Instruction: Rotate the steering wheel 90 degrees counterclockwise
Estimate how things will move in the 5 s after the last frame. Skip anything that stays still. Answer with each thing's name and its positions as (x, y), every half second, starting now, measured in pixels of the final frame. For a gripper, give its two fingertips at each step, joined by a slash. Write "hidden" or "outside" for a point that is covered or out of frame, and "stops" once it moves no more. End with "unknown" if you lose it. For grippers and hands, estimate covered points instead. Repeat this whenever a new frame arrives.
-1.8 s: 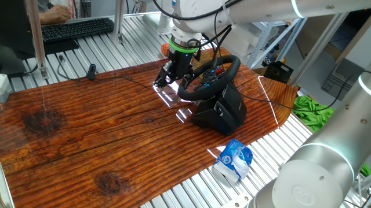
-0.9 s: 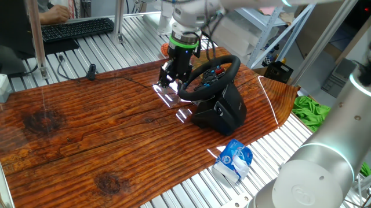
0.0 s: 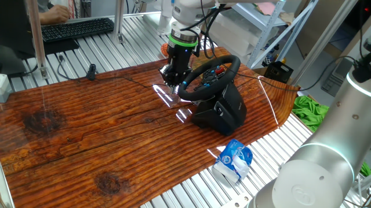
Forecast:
gripper: (170, 93)/(170, 93) (173, 92)/(173, 92) (178, 91)/(178, 91) (185, 90)/(185, 90) (185, 88)/(185, 88) (187, 85)/(187, 85) (187, 82)/(187, 82) (189, 81)/(189, 81) (191, 74)/(191, 74) stops

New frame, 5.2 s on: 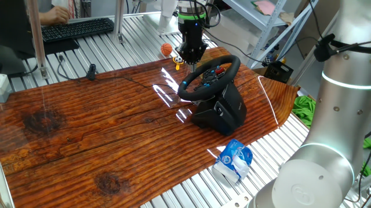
gripper: (192, 72)/(192, 72) (193, 73)/(193, 73) (192, 72)/(192, 72) (192, 72)/(192, 72) (193, 73)/(193, 73) (192, 72)/(192, 72) (196, 74)/(196, 74) (205, 75)/(205, 75) (211, 75)/(211, 75) (215, 74)/(215, 74) (217, 75)/(217, 75)

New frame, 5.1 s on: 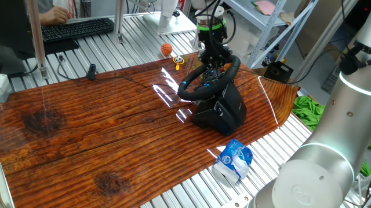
gripper: (217, 75)/(217, 75) (219, 76)/(219, 76) (222, 77)/(222, 77) (223, 75)/(223, 75) (223, 75)/(223, 75) (223, 75)/(223, 75) (224, 75)/(224, 75) (224, 75)/(224, 75) (224, 74)/(224, 74) (224, 72)/(224, 72) (224, 70)/(224, 70)

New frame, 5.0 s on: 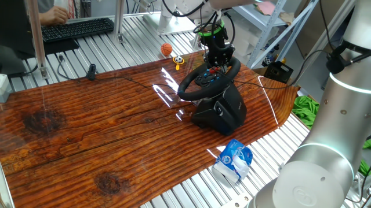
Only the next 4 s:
gripper: (224, 70)/(224, 70) (223, 69)/(223, 69) (222, 68)/(222, 68) (220, 69)/(220, 69) (219, 68)/(219, 68) (214, 64)/(214, 64) (207, 59)/(207, 59) (198, 54)/(198, 54) (194, 55)/(194, 55)

